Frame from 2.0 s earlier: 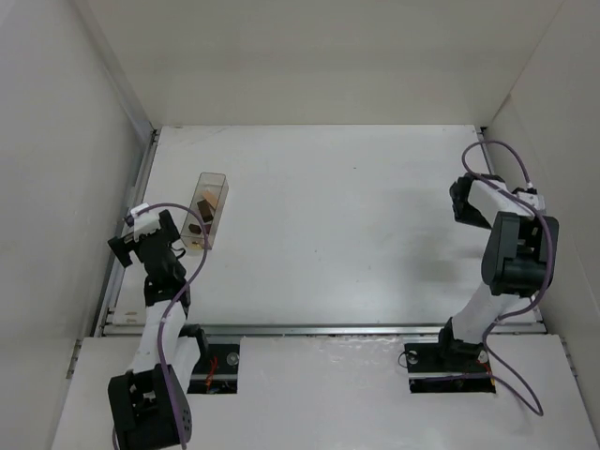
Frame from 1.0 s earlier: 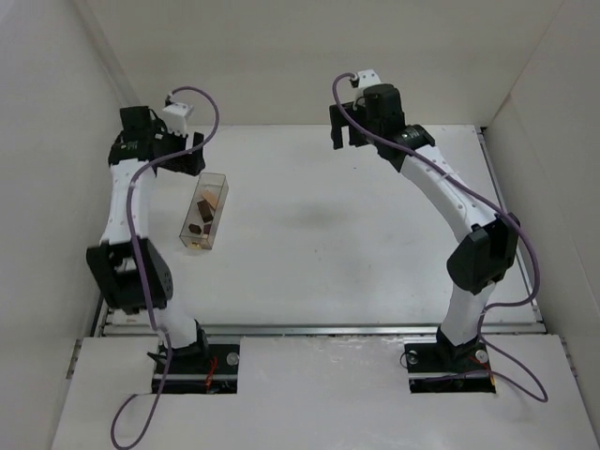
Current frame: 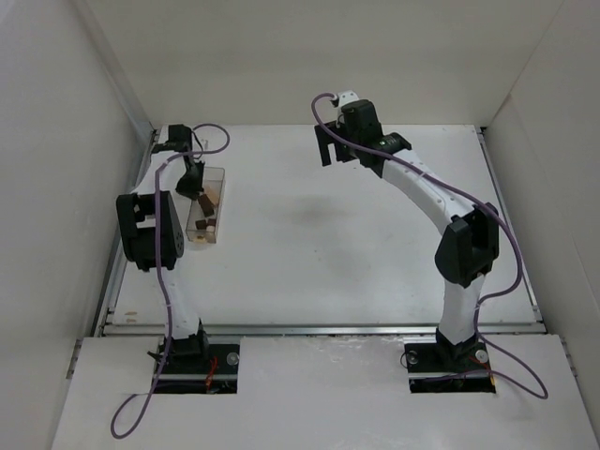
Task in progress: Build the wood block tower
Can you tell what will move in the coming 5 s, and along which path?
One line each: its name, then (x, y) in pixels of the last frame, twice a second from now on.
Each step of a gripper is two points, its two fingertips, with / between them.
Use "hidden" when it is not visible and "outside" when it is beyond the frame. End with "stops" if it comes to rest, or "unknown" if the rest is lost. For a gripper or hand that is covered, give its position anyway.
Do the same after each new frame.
clear plastic box: (206, 204) (219, 176) (235, 188) (235, 194) (235, 198) (235, 198) hidden hidden (221, 191) (208, 200) (202, 202)
long light wood block: (211, 195) hidden hidden (243, 191) (242, 191) (246, 192) (267, 193) (284, 195) stops
dark brown arch block: (205, 204) hidden (238, 195) (236, 198) (235, 200) (241, 200) (269, 205) (298, 212) stops
small dark brown cube: (201, 225) hidden hidden hidden (237, 230) stops
small reddish brown cube: (212, 222) hidden hidden hidden (217, 208) (223, 209) (255, 215) (286, 222) stops
short light wood cylinder: (210, 230) hidden hidden hidden (212, 215) (217, 217) (243, 227) (271, 244) (305, 279) (333, 310) (349, 330)
robot's left gripper: (195, 197)/(197, 197) (213, 168)/(215, 170) (233, 176)/(241, 183) (238, 187)/(259, 201) (219, 174)/(246, 189) (228, 188)/(242, 196) (237, 175)/(250, 187) (238, 174)/(250, 186) (199, 189)/(214, 188) (192, 211)/(216, 205) (174, 186)/(203, 186)
robot's right gripper: (323, 153)/(352, 145) (330, 154)/(360, 146) (332, 155)/(362, 147) (333, 154)/(363, 147) (333, 155)/(363, 147) (331, 159)/(361, 150) (329, 159)/(359, 150) (337, 158)/(368, 151) (319, 156)/(349, 151) (331, 241)/(359, 233) (331, 321)/(358, 304)

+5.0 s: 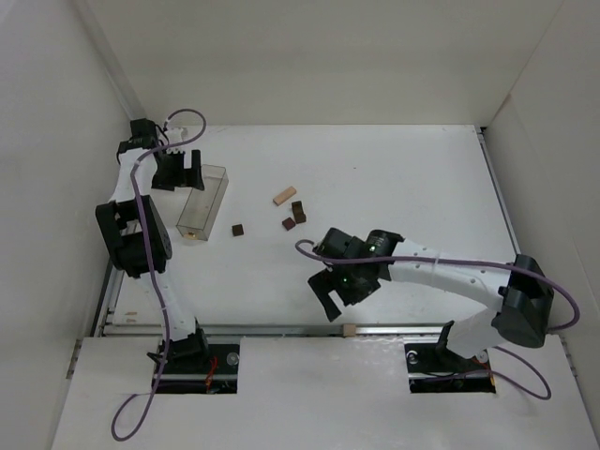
short light wood cylinder: (349, 330) (349, 330) (349, 332) hidden hidden hidden hidden (382, 209) (384, 210) stops
robot's left gripper: (175, 188)/(204, 188) (169, 182)/(201, 184) (136, 144)/(175, 144) (110, 143)/(150, 136) (122, 145)/(160, 140) (123, 146)/(161, 141) (140, 149)/(177, 148) (239, 170)/(262, 183) (269, 179)/(285, 192) (289, 195)/(299, 206) (293, 198)/(296, 201)
robot's right gripper: (330, 318)/(356, 301) (327, 332)/(358, 322) (333, 332)/(362, 329) (329, 333)/(353, 331) (331, 331)/(355, 331) (347, 332)/(358, 332) (347, 254)/(358, 257) (383, 209)/(392, 212) (383, 210)/(392, 212) (380, 210)/(397, 214) (382, 211)/(399, 215)

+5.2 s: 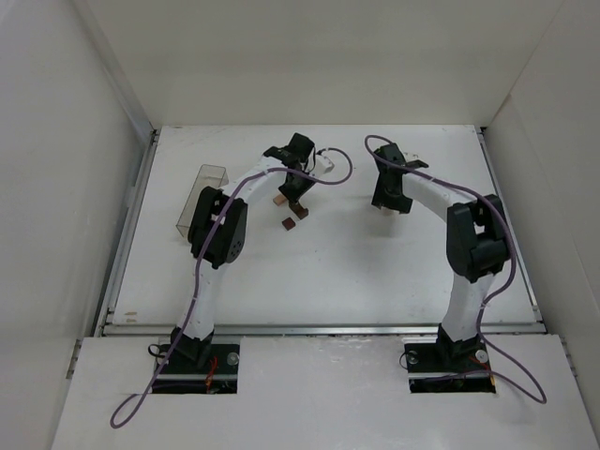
dark brown arch block: (298, 209) (304, 210) (309, 212) (298, 208) (294, 206) (296, 208) (310, 212) (336, 217) stops
robot's left gripper: (294, 201)/(295, 203) (297, 205)/(299, 206) (301, 210)/(308, 211) (286, 204)/(293, 204) (275, 194)/(282, 195) (250, 190)/(257, 190) (247, 187)/(255, 189) (260, 177)/(272, 184) (270, 186)/(284, 196) (278, 194)/(288, 202) (282, 194)/(287, 198)
robot's right gripper: (383, 207)/(400, 212) (366, 197)/(384, 203) (335, 206)/(353, 210) (315, 201)/(333, 205) (300, 205)/(317, 208) (298, 207)/(307, 208) (316, 208)/(317, 208) (344, 211)/(347, 211) (339, 216)/(353, 216) (347, 203)/(365, 204) (360, 196)/(378, 196)

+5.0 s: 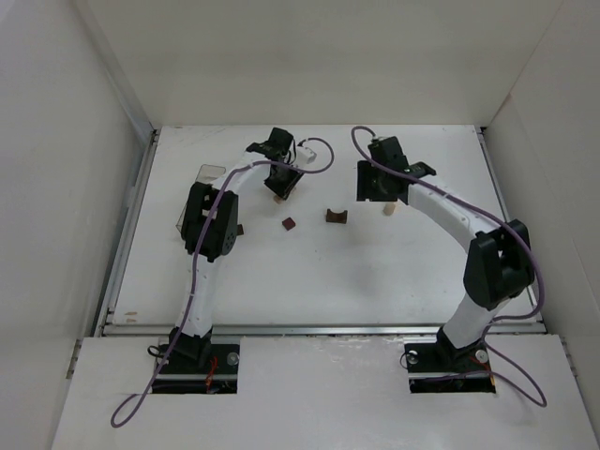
long light wood block: (284, 195) (317, 201) (337, 207) hidden (337, 214) stops
robot's left gripper: (282, 194)/(287, 198) (330, 202)/(332, 208) (335, 202)/(336, 209) (336, 213)/(336, 219) (336, 211)/(337, 217) (335, 211)/(337, 217) stops
robot's right gripper: (360, 196)/(378, 196) (414, 169)/(435, 173) (411, 180)/(432, 183) stops

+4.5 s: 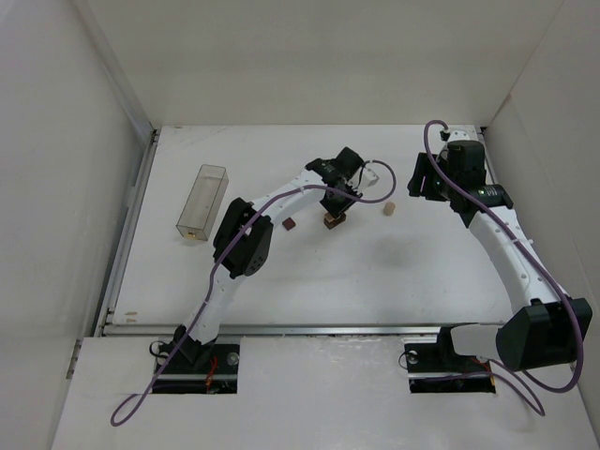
robot's left gripper: (333, 212)/(338, 217) (334, 215)/(338, 220) (334, 215)/(338, 220) (327, 216)/(339, 229) (322, 220)/(330, 229) (320, 217)/(326, 224) (316, 205)/(323, 216) (308, 208)/(317, 219) (291, 192)/(300, 198) (292, 203)/(302, 208) (294, 205)/(304, 210)
robot's right gripper: (409, 184)/(430, 186) (409, 184)/(430, 186) (409, 184)/(430, 186) (409, 184)/(431, 186) (409, 184)/(431, 186) (409, 184)/(431, 186) (409, 184)/(431, 187) (403, 186)/(424, 188) (363, 215)/(382, 218) (354, 211)/(372, 214) (350, 209)/(368, 212)

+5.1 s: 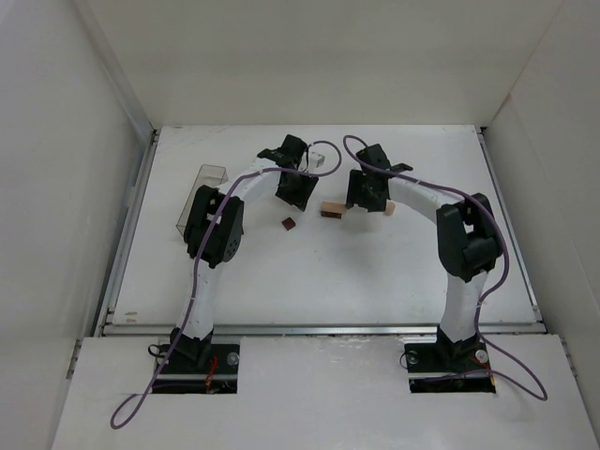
robot's left gripper: (295, 204)/(304, 209) (295, 204)/(305, 209) (295, 204)/(305, 209) (295, 204)/(305, 209) (295, 204)/(305, 209) (296, 204)/(306, 210) (305, 210)/(315, 217) (304, 210)/(314, 216) (299, 202)/(309, 209) (304, 202)/(314, 209) (305, 203)/(315, 209)

